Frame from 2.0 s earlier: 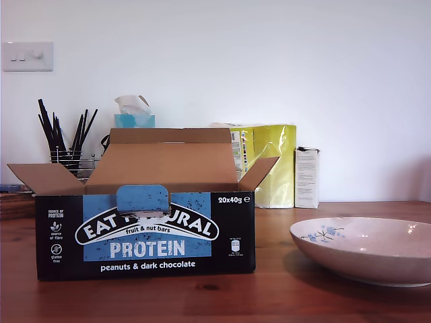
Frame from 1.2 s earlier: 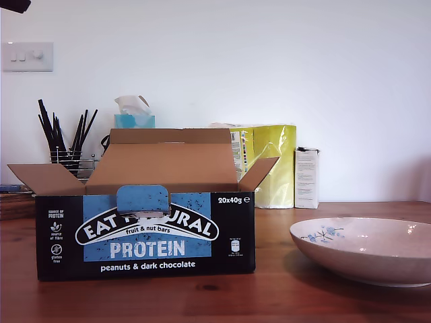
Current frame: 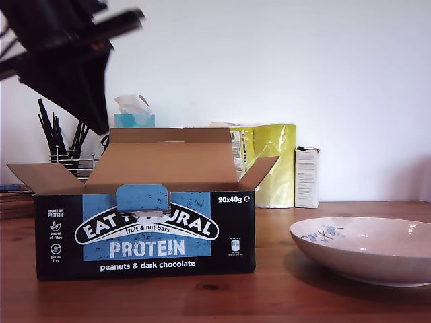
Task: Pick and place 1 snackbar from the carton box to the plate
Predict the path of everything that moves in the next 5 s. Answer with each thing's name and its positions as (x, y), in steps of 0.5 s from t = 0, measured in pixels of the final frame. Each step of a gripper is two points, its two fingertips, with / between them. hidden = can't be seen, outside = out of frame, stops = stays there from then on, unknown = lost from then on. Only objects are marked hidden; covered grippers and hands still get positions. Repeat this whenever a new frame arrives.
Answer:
black two-finger gripper: (102, 134)/(108, 131) (105, 155)/(152, 147) (121, 161)/(176, 152) (138, 180)/(188, 170) (148, 191)/(191, 182) (150, 202)/(188, 195) (150, 209)/(186, 204) (149, 215)/(186, 211) (151, 221)/(178, 218) (157, 221)/(180, 217) (158, 211)/(180, 208)

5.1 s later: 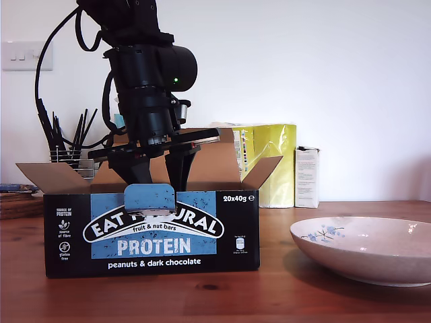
blue wrapped snack bar: hidden (171, 166) (209, 140) (283, 117) (322, 115) (360, 112) (385, 139) (389, 208) (387, 213) (389, 226) (393, 246)
black two-finger gripper: (158, 209)/(180, 206) (158, 163)/(186, 163) (193, 137)/(223, 138) (266, 118)/(298, 112) (306, 118)/(337, 110) (345, 118)/(377, 108) (370, 143)/(402, 137) (371, 207)/(406, 211) (368, 212)/(404, 216) (367, 222)/(404, 224) (366, 236)/(407, 236)

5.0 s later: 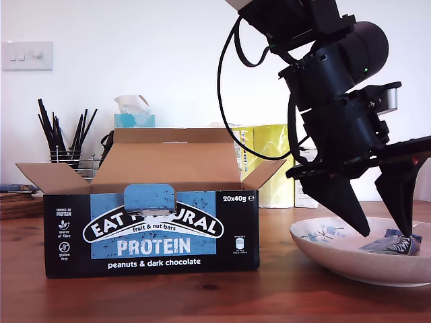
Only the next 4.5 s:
black two-finger gripper: (366, 236)/(407, 236) (392, 165)/(414, 161) (370, 84)/(377, 81) (335, 86)/(342, 83) (242, 68)/(249, 65) (150, 50)/(156, 46) (76, 30)/(82, 25) (10, 20)/(16, 15) outside outside

